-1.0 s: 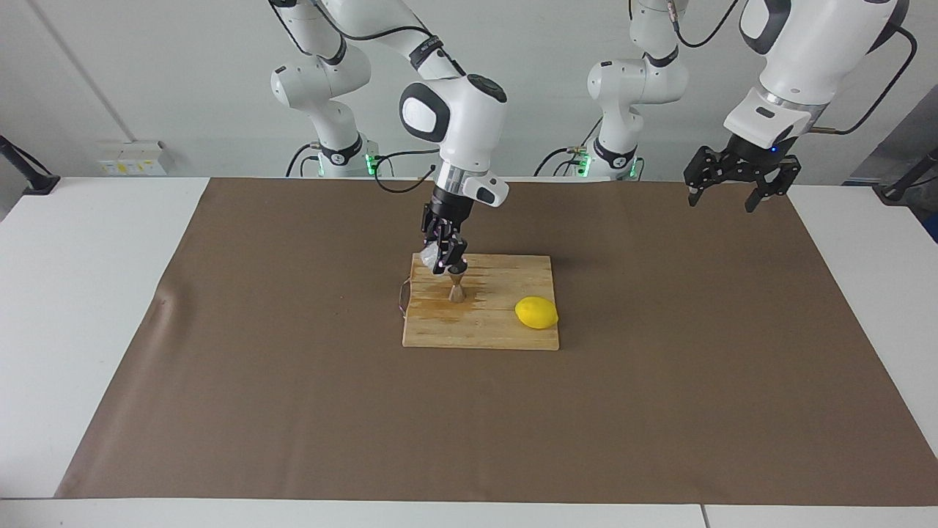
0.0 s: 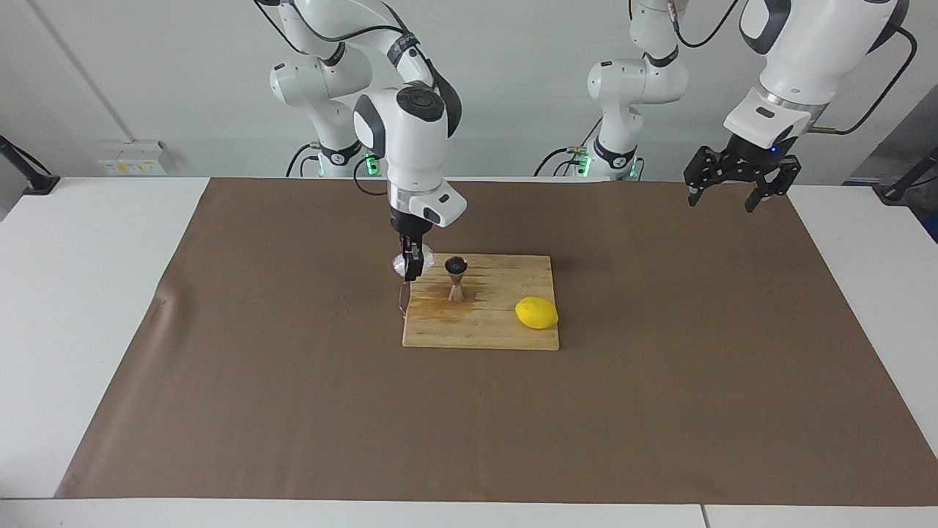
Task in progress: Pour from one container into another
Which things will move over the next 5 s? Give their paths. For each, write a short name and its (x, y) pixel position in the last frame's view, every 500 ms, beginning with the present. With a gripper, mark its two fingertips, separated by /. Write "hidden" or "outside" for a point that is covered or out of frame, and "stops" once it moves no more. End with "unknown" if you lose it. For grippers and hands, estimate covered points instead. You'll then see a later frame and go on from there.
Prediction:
small clear glass cup: (413, 263) (393, 272) (369, 280) (345, 284) (326, 285) (318, 288) (324, 292) (320, 292) stops
robot's right gripper: (411, 280)/(407, 262) (391, 291)/(389, 273) (365, 301)/(366, 282) (347, 304)/(349, 285) (327, 304)/(330, 286) (317, 304)/(321, 286) (326, 308)/(330, 290) (321, 307)/(325, 289) (315, 312)/(322, 282) (304, 305)/(316, 272) (277, 295)/(297, 261)

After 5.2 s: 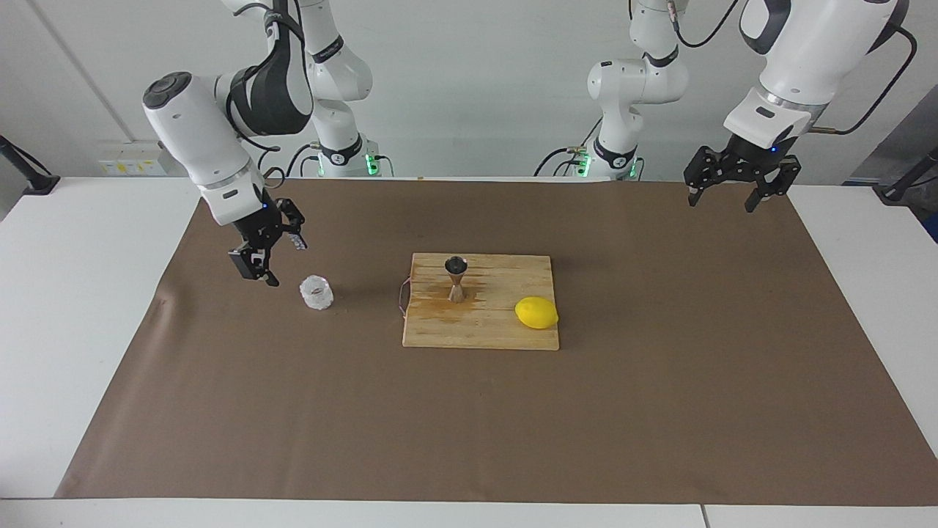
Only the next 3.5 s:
robot's right gripper: (276, 287)/(300, 254) (264, 266)/(307, 238) (243, 246)/(297, 234) (228, 225)/(281, 228) (233, 214)/(283, 222) stops

